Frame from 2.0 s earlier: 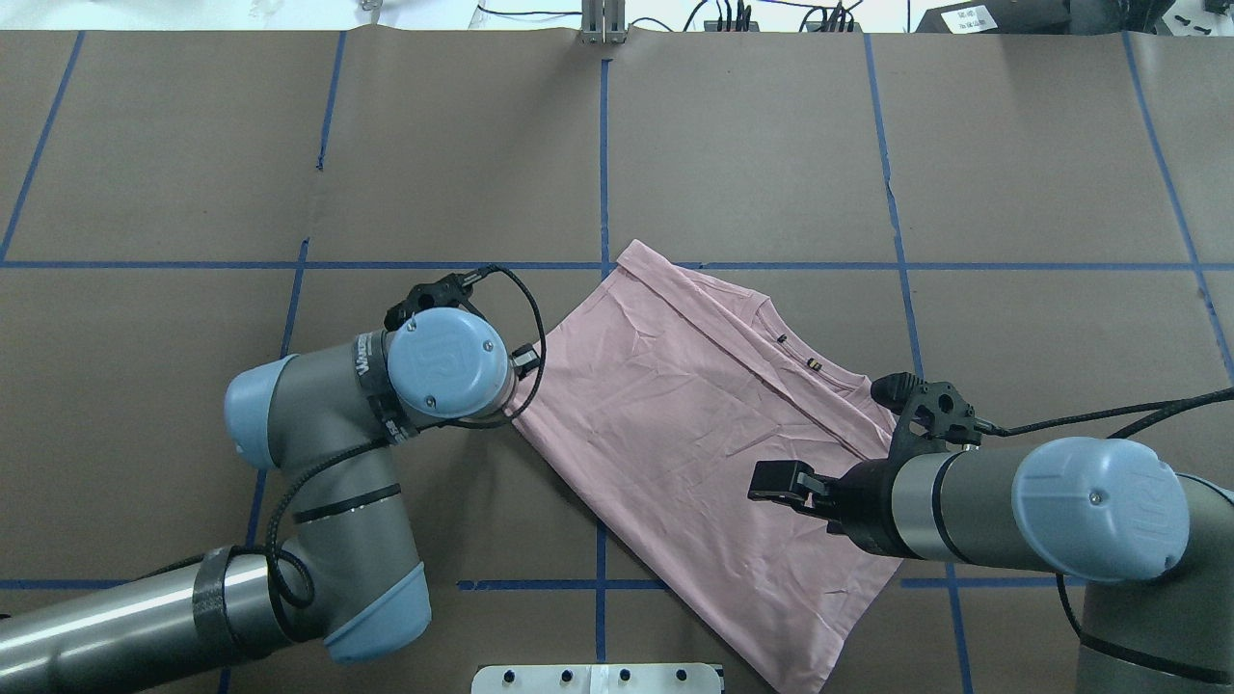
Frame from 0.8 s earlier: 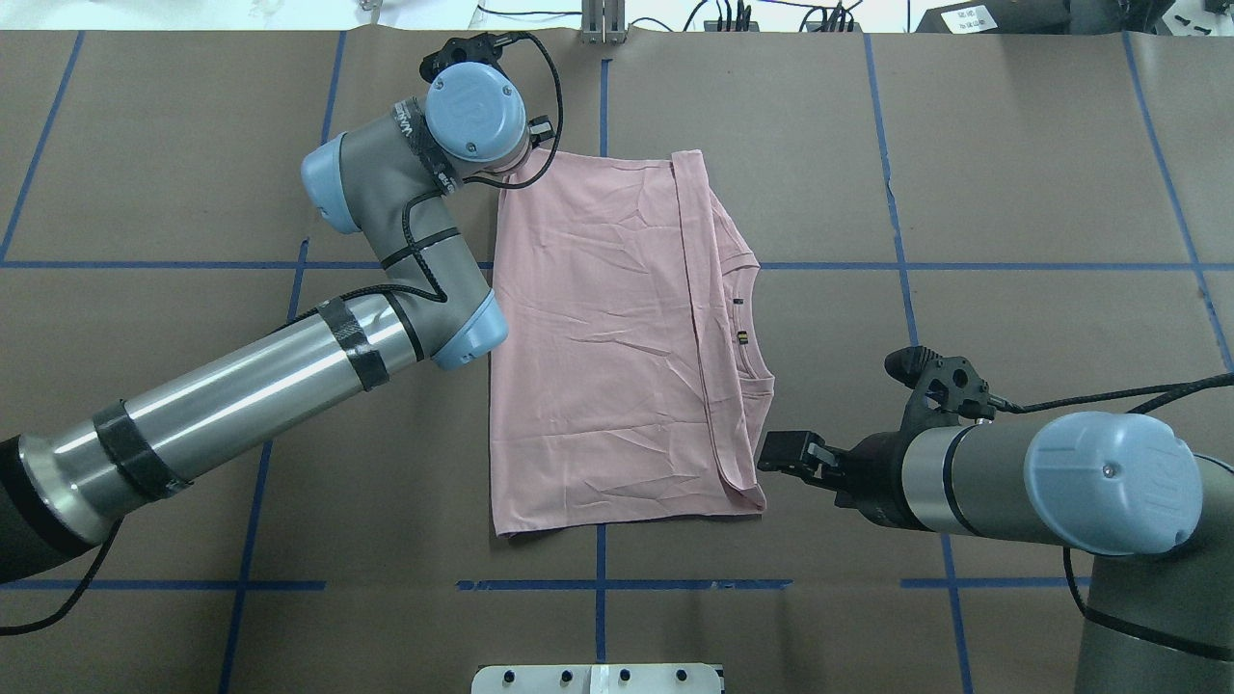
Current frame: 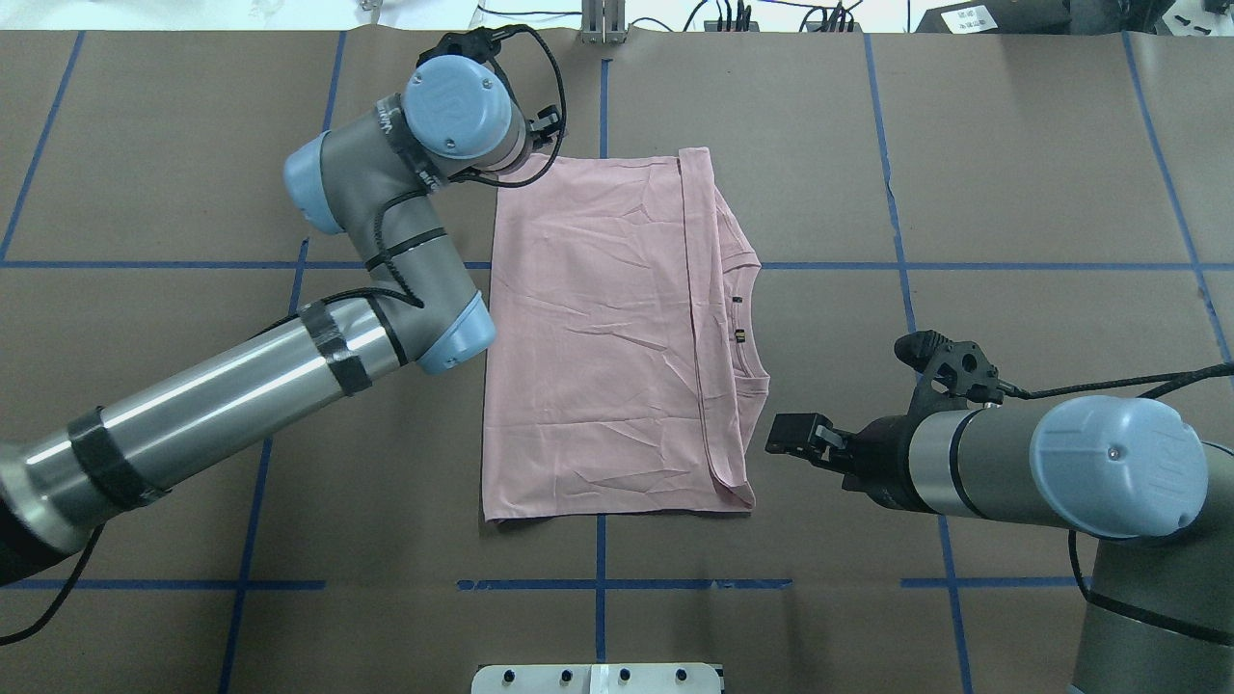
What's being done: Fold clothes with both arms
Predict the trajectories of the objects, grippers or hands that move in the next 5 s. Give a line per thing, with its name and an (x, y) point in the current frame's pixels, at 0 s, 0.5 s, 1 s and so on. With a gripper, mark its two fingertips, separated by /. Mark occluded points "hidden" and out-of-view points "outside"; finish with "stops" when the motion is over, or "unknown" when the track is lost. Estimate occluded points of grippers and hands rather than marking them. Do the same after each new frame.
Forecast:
robot's left gripper: (488, 167)/(539, 145) (438, 304)/(502, 264) (454, 512)/(514, 459) (476, 564)/(532, 510) (486, 540)/(540, 488) (483, 533)/(531, 485) (489, 525)/(524, 491) (510, 502)/(511, 501) (512, 489)/(514, 488) stops
robot's right gripper: (772, 443)/(842, 477) (779, 433)/(849, 463) (781, 429)/(851, 459) (782, 428)/(852, 458) (780, 426)/(850, 456) (777, 424)/(847, 454) (778, 420)/(848, 451) (778, 421)/(848, 451) (753, 418)/(823, 450) (704, 420)/(771, 452) (702, 436)/(768, 466)

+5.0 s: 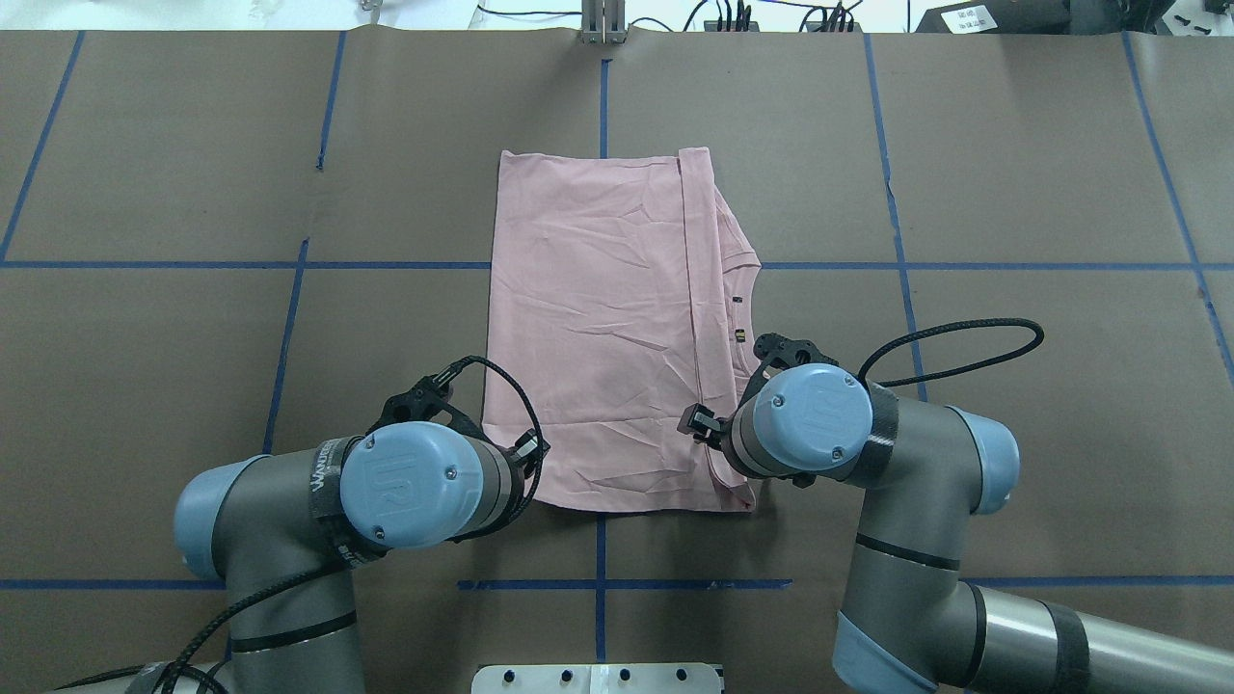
pink shirt: (615, 335) (615, 335) (615, 335) (615, 335) (615, 335) (615, 337) (609, 376) (615, 401) (615, 360) (617, 345) (615, 325)
robot's left gripper: (514, 483)/(515, 482) (514, 483)/(515, 482) (513, 483)/(514, 482) (513, 483)/(514, 482) (514, 485)/(515, 483) (511, 489)/(512, 488) (508, 538)/(510, 536) (502, 561)/(504, 559) (497, 477)/(499, 476) (502, 391)/(504, 389) (502, 298)/(504, 296)
robot's right gripper: (702, 437)/(768, 467) (701, 452)/(765, 480) (707, 459)/(751, 478) (706, 459)/(736, 472) (714, 461)/(718, 463) (710, 456)/(714, 458) (725, 479)/(730, 482) (729, 509)/(734, 511) (717, 426)/(721, 428) (695, 346)/(699, 348) (682, 271)/(686, 273)

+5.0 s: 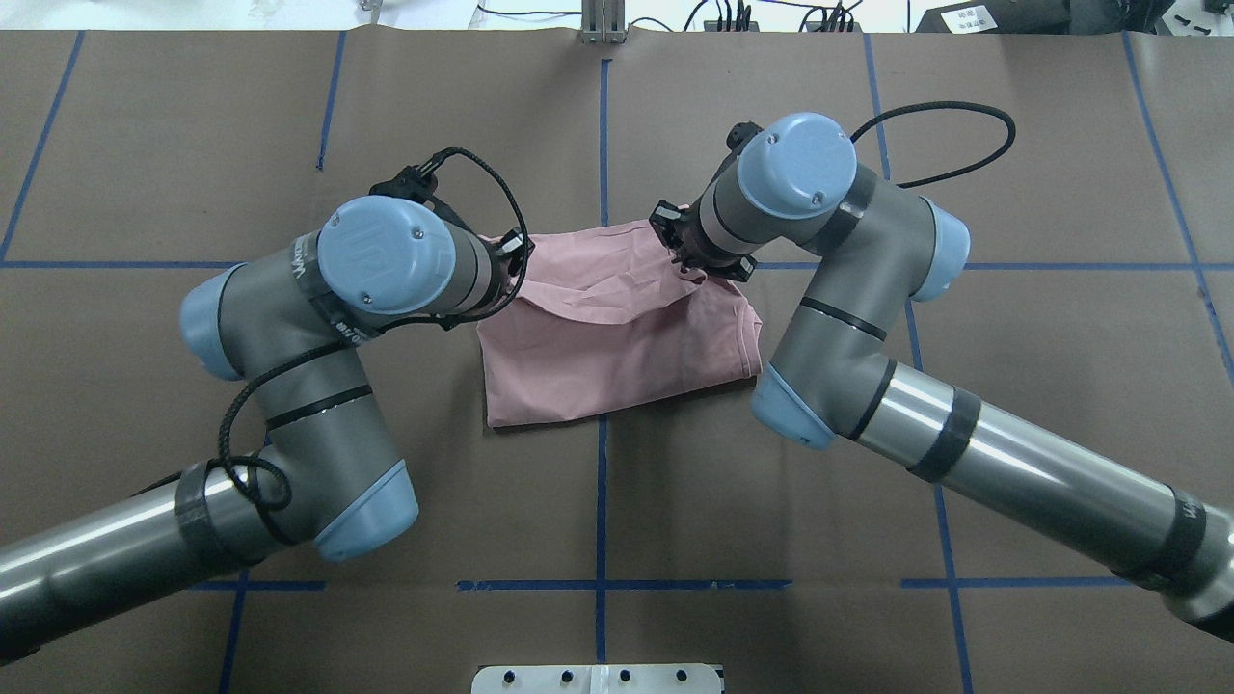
pink shirt: (615, 324) (616, 303) (617, 295) stops
robot's left gripper: (502, 289)/(504, 287) (466, 230)/(505, 198) (444, 212)/(499, 170) (337, 137)/(403, 105) (87, 53)/(169, 50) outside outside outside outside stops
robot's right gripper: (680, 264)/(684, 266) (681, 181)/(706, 197) (717, 111)/(771, 146) (833, 66)/(900, 86) (1044, 96)/(1126, 89) (1231, 154)/outside outside outside outside outside outside

